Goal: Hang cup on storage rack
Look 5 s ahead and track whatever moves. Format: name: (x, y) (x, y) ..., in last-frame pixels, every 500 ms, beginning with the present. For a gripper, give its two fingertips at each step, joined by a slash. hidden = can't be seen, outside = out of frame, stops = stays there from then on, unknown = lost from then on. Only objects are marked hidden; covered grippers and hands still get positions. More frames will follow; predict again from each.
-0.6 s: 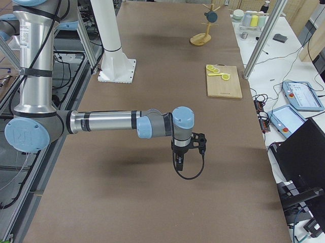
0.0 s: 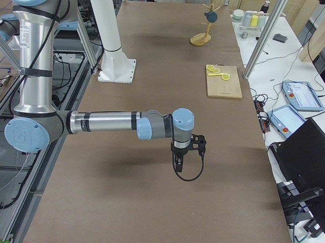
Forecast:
robot's left gripper: outside outside/(182, 3) outside/(181, 2) outside stops

